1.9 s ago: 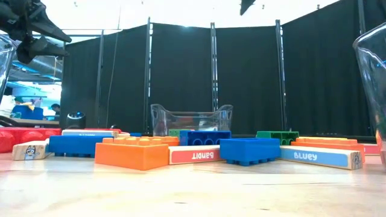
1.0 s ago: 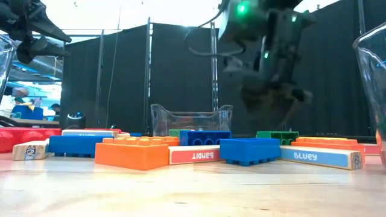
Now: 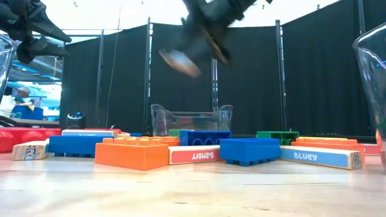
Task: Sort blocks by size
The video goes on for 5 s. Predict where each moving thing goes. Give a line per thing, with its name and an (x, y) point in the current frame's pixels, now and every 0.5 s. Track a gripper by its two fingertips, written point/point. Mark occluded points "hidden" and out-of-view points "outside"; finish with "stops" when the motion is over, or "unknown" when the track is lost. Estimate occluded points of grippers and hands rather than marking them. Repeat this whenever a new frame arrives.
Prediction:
green toy brick: hidden hidden hidden hidden hidden hidden hidden (204, 127) (198, 98) (200, 104) (205, 120)
robot's right gripper: (166, 53)/(174, 61) outside outside outside (213, 54)/(205, 64) (224, 114)/(209, 116) (221, 143)/(209, 141) (211, 140)/(207, 138) (191, 87)/(197, 88) (187, 93)/(201, 98) (222, 85)/(229, 97)

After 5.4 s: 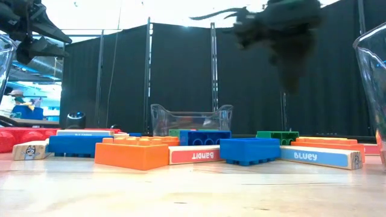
yellow toy brick: (323, 144) (320, 145) (318, 145) (317, 145) (318, 145) (304, 136) (231, 89) (208, 83) (196, 124) (194, 134) (194, 134)
orange toy brick: (328, 150) (307, 148) (286, 146) (278, 145) (277, 145) (275, 145) stops
green toy brick: (277, 139) (269, 140) (261, 140) (258, 140) stops
robot's right gripper: (288, 88)/(288, 91) (309, 121)/(316, 125) (275, 133)/(286, 133) (274, 99)/(288, 106) (297, 139)/(310, 136) (303, 147)/(311, 146) (220, 79)/(229, 84) (201, 77)/(208, 81) (190, 66)/(202, 81) (272, 38)/(273, 51) (355, 89)/(345, 100)

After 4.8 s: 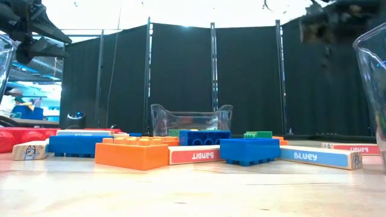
blue Bluey wooden block: (318, 157) (318, 157) (318, 157) (318, 157) (318, 157) (318, 157) (318, 157) (318, 157) (319, 157) (324, 158) (327, 159)
robot's right gripper: (335, 64)/(331, 77) (363, 119)/(340, 124) (355, 157)/(335, 151) (294, 118)/(291, 119) (118, 5)/(125, 15) outside outside (219, 61)/(215, 74) (246, 99)/(262, 102) (246, 130)/(270, 131) (262, 148)/(279, 147)

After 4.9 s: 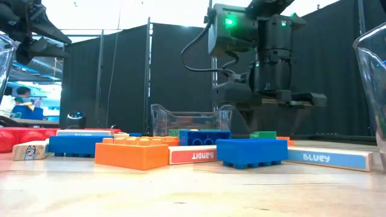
orange toy brick: (277, 145) (249, 126) (194, 93) (200, 120) (207, 129) stops
green toy brick: (264, 142) (264, 142) (264, 142) (264, 142) (264, 142) (264, 142) (264, 142) (277, 144) (207, 104) (202, 93) (197, 125)
blue Bluey wooden block: (327, 159) (327, 159) (327, 159) (327, 159) (327, 159) (327, 159) (327, 159) (337, 159) stops
robot's right gripper: (258, 146)/(280, 145) (234, 124)/(248, 126) (187, 78)/(196, 82) (188, 76)/(203, 87) (206, 82)/(225, 90) (248, 105)/(280, 113) (246, 121)/(278, 132) (254, 135)/(266, 139) (198, 96)/(206, 99) (198, 79)/(207, 83) (185, 74)/(196, 83)

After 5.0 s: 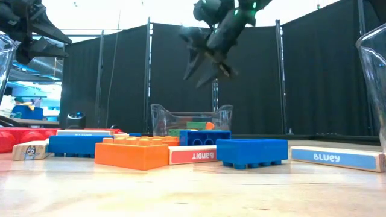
wooden block with orange label: hidden hidden hidden hidden hidden (224, 123) (126, 59) (15, 24) hidden hidden hidden
dark blue toy brick: (205, 141) (205, 141) (205, 141) (205, 141) (205, 142) (204, 142) (204, 142) (204, 142) (204, 142) (204, 142) (201, 123)
blue toy brick: (252, 153) (252, 153) (252, 153) (252, 153) (253, 153) (254, 154) (254, 154) (254, 154) (254, 154) (254, 154) (268, 156)
robot's right gripper: (185, 74)/(196, 83) (207, 103)/(221, 109) (213, 121)/(226, 128) (211, 130)/(223, 135) (232, 157)/(238, 156) (208, 118)/(215, 121) (115, 37)/(121, 50) outside outside (183, 41)/(181, 53) (189, 111)/(186, 115)

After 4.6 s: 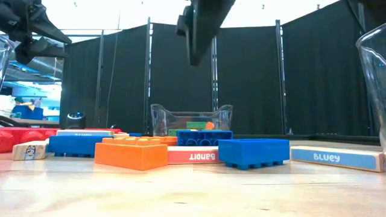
dark blue toy brick: (204, 142) (200, 118) (195, 94) (193, 79) (203, 102) (202, 131) stops
blue toy brick: (254, 154) (271, 156) (289, 159) (303, 161) (303, 161) (303, 161) (303, 161) (303, 161) (303, 161) (303, 161) (290, 158)
red Bandit wooden block: (199, 156) (204, 158) (209, 161) stops
robot's right gripper: (199, 48)/(193, 60) (189, 124)/(186, 126) (197, 140)/(196, 139) (189, 68)/(194, 68) (193, 88)/(203, 88) (209, 50)/(209, 61) (286, 48)/(248, 59) (222, 61)/(215, 71) outside/(253, 0) (298, 98)/(298, 98) (302, 136)/(302, 136)

